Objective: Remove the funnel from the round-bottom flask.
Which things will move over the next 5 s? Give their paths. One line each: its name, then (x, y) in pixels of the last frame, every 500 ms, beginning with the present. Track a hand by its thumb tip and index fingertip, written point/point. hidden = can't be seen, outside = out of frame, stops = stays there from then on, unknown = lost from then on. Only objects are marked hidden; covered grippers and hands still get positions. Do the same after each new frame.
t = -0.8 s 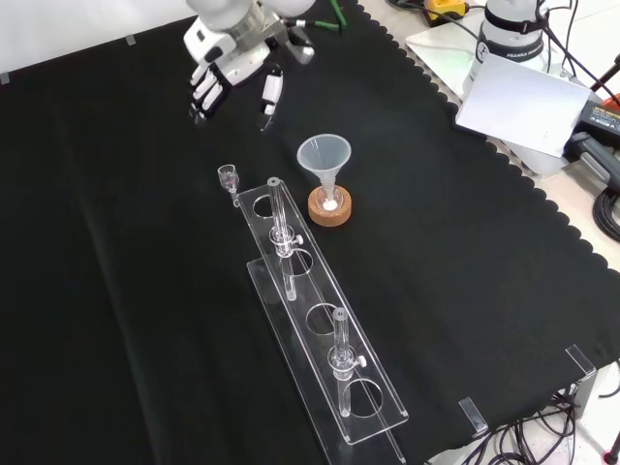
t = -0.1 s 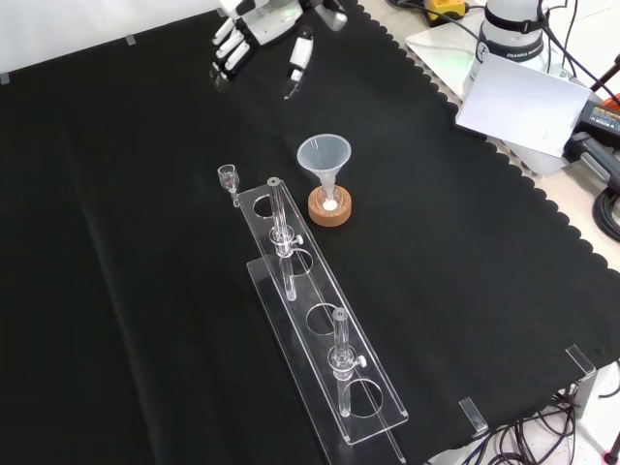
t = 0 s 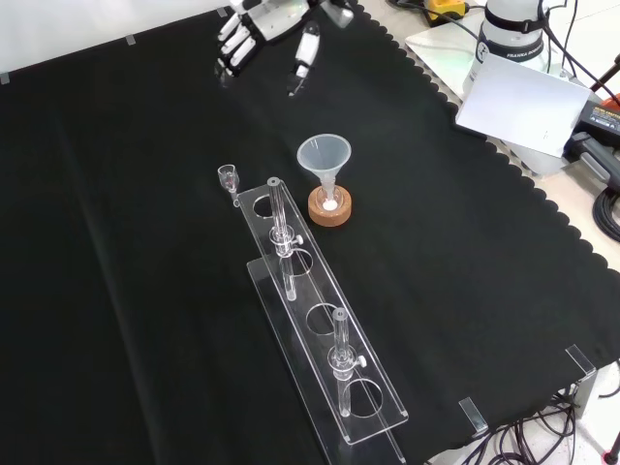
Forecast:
white five-fingered robot hand: (291, 95)/(227, 86) (329, 100)/(261, 95) (358, 107)/(283, 105) (367, 127)/(287, 130) (372, 145)/(289, 152) (375, 157)/(292, 167) (366, 162)/(282, 171) (366, 165)/(282, 174) (366, 168)/(283, 177) (363, 171)/(283, 178) (360, 167)/(295, 168)

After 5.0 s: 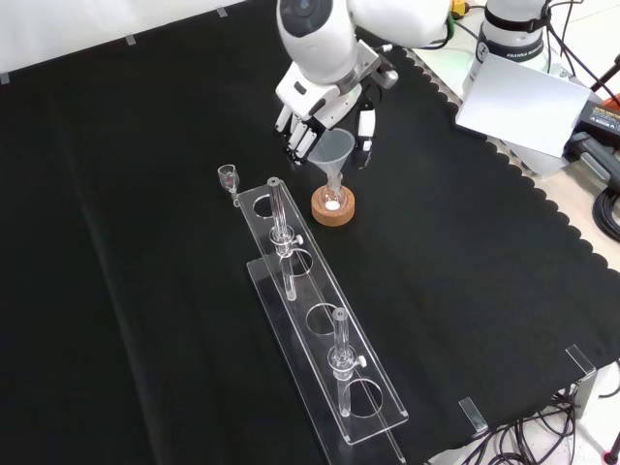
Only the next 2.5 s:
translucent plastic funnel: (329, 155) (333, 147) (338, 141) (337, 133) (334, 123) (326, 109)
white five-fingered robot hand: (360, 167)/(295, 168) (364, 162)/(298, 159) (367, 155)/(304, 152) (367, 147)/(303, 143) (364, 138)/(299, 131) (356, 125)/(291, 114)

